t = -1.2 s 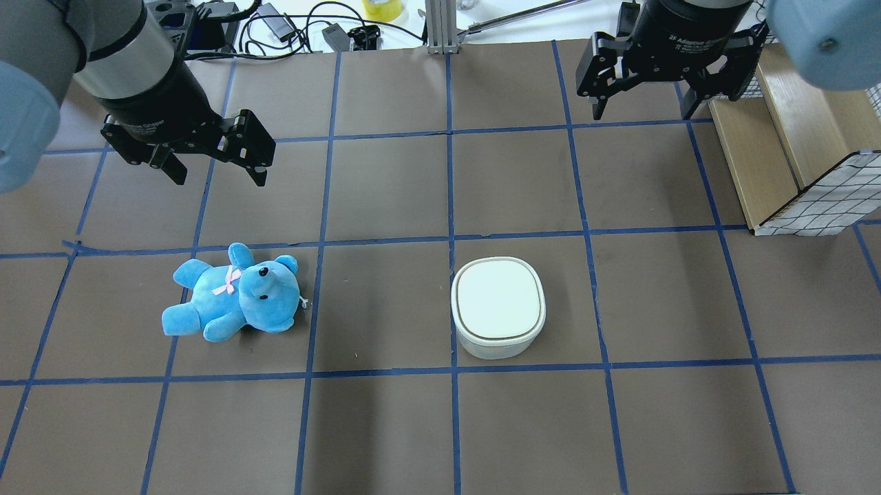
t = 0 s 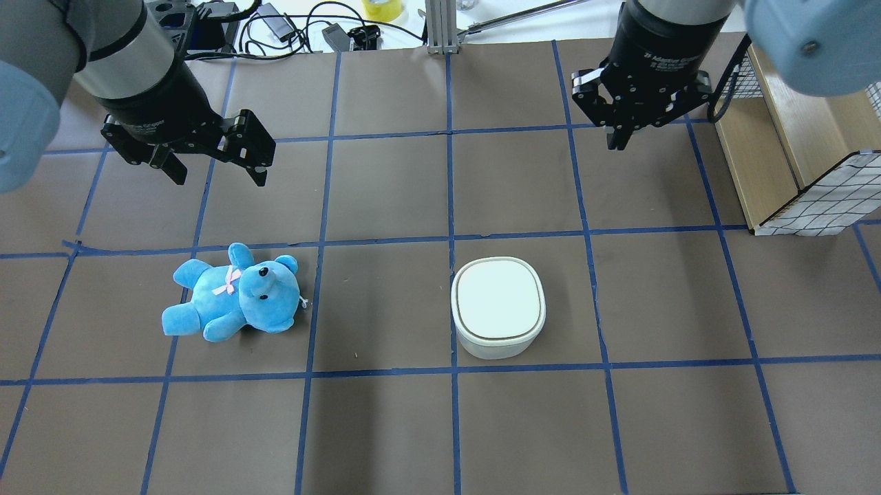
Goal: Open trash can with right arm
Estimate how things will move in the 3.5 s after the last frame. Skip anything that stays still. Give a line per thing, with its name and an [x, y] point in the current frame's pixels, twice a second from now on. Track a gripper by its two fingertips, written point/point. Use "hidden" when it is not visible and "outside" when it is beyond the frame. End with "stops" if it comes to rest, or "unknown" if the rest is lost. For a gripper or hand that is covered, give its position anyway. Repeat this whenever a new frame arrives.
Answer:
white trash can lid: [497, 297] [497, 297] [497, 297] [494, 296] [484, 291] stops
robot's right gripper: [608, 144]/[623, 144] [538, 219]/[538, 219] [528, 277]/[529, 277] [527, 297]/[528, 297] [527, 283]/[528, 283] [534, 210]/[586, 211] [586, 146]/[667, 149] [584, 142]/[664, 145]

